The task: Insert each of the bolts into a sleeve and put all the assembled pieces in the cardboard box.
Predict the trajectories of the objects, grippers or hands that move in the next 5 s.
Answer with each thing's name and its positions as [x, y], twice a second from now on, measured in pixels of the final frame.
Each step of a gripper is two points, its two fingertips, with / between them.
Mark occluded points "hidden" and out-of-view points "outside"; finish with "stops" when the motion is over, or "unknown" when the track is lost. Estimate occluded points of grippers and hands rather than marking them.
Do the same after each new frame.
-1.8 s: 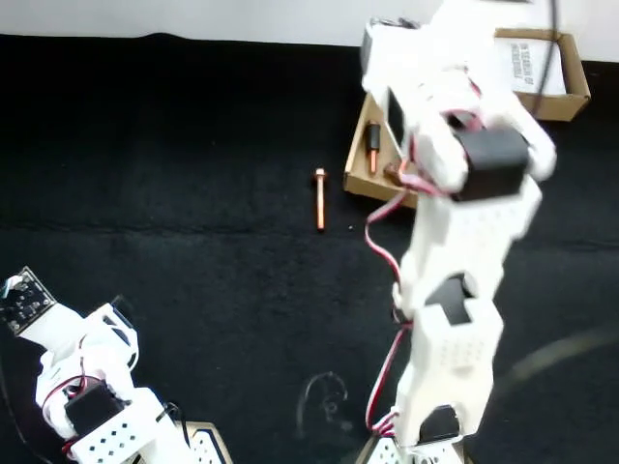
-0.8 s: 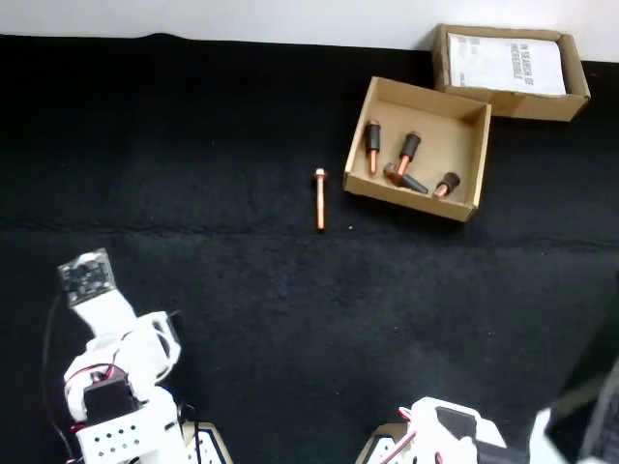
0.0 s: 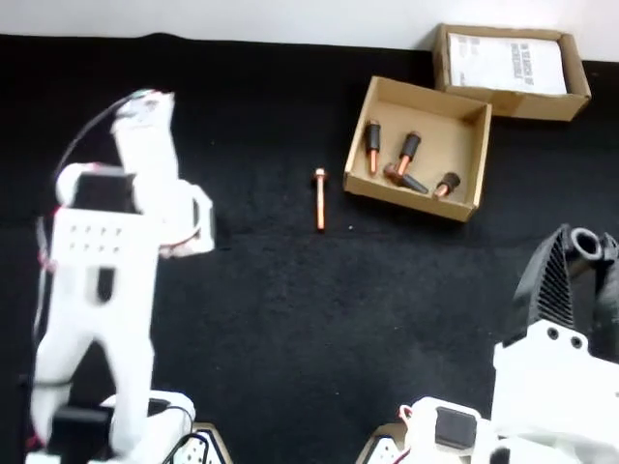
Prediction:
copper bolt: [320, 198] [320, 198] [320, 198] [320, 198] [320, 198] [311, 197] [304, 170] [306, 131] [313, 90] [320, 152] [311, 191]
black sleeve: [578, 252] [544, 229] [540, 219] [540, 218] [540, 218] [537, 218] [523, 226] [459, 231] [368, 232] [342, 244] [340, 246]
left gripper: [181, 217]/[206, 217] [270, 200]/[304, 204] [306, 193]/[336, 199] [306, 190]/[330, 195] [308, 185]/[323, 188] [306, 186]/[317, 188] [301, 157]/[313, 159] [301, 116]/[316, 119] [306, 73]/[324, 76] [316, 121]/[339, 132] [304, 170]/[326, 181]
right gripper: [566, 230]/[606, 240] [533, 209]/[569, 214] [531, 200]/[563, 205] [531, 198]/[562, 204] [531, 198]/[562, 204] [528, 199]/[559, 204] [514, 207]/[543, 213] [449, 216]/[475, 218] [356, 221]/[380, 217] [329, 235]/[351, 227] [326, 238]/[349, 229]

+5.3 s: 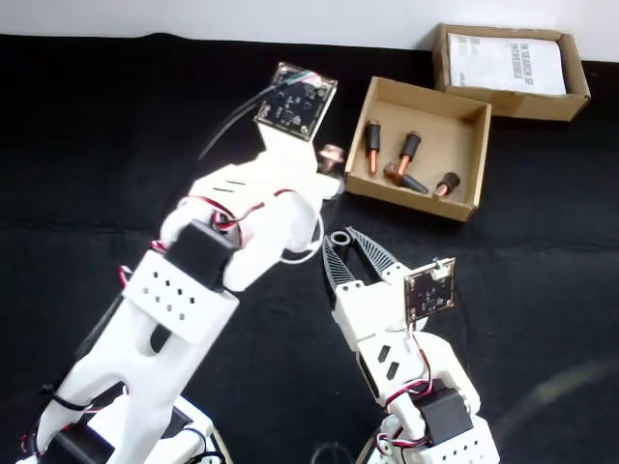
copper bolt: [324, 188] [331, 153] [337, 187] [350, 192] [357, 194] [355, 207] [351, 221] [351, 233] [357, 241] [381, 234] [422, 190]
black sleeve: [340, 246] [340, 246] [344, 244] [346, 244] [348, 244] [348, 242] [348, 241] [351, 240] [358, 242] [383, 229] [425, 182]
left gripper: [318, 172]/[339, 181] [319, 133]/[338, 135] [326, 170]/[344, 174] [343, 173]/[360, 180] [352, 176]/[368, 186] [349, 186]/[373, 199] [344, 198]/[378, 214] [331, 199]/[364, 214] [304, 184]/[320, 192] [263, 188]/[268, 192] [221, 215]/[226, 217]
right gripper: [326, 238]/[349, 229] [326, 238]/[349, 229] [331, 236]/[352, 228] [333, 236]/[355, 228] [334, 236]/[357, 229] [335, 236]/[358, 229] [336, 236]/[358, 229] [339, 235]/[362, 229] [346, 234]/[370, 228] [370, 219]/[396, 216] [413, 169]/[442, 171]

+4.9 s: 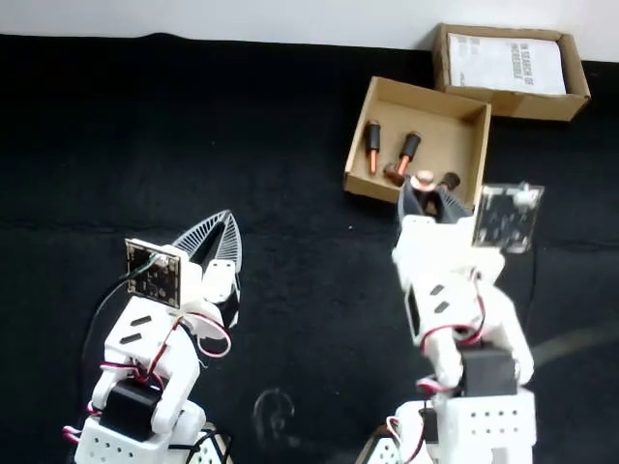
copper bolt: [416, 205] [446, 129] [431, 122] [415, 142] [422, 150] [433, 160] stops
black sleeve: [419, 198] [452, 117] hidden [415, 141] [425, 144] [436, 156] hidden hidden hidden hidden [436, 156]
left gripper: [225, 211]/[230, 213] [201, 232]/[207, 233] [183, 251]/[189, 252] [179, 255]/[186, 256] [179, 255]/[186, 256] [179, 255]/[186, 256] [179, 255]/[186, 256] [179, 255]/[186, 256] [179, 255]/[186, 256] [177, 286]/[184, 287] [175, 317]/[183, 318]
right gripper: [406, 185]/[435, 187] [440, 107]/[467, 109] [425, 108]/[448, 114] [410, 130]/[430, 137] [417, 138]/[436, 147] [427, 148]/[448, 160] [406, 145]/[435, 155] [407, 89]/[434, 97] [430, 100]/[457, 105] [419, 181]/[439, 185] [408, 262]/[422, 264]

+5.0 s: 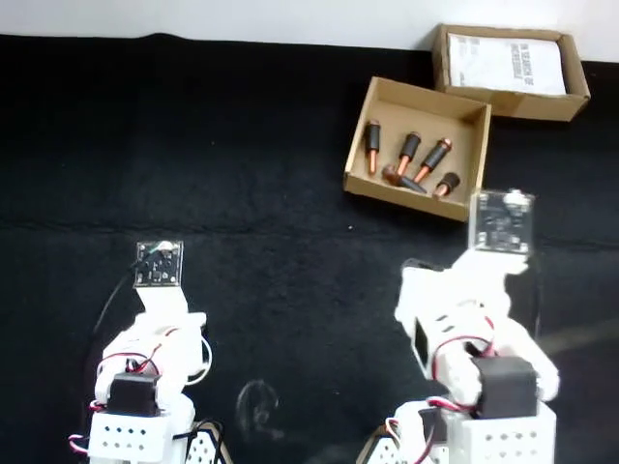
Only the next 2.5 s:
left gripper: [175, 317]/[183, 318] [171, 324]/[179, 325] [167, 331]/[174, 332] [162, 338]/[170, 338] stops
right gripper: [408, 262]/[422, 264] [407, 292]/[418, 293] [405, 321]/[415, 322] [403, 351]/[412, 351] stops

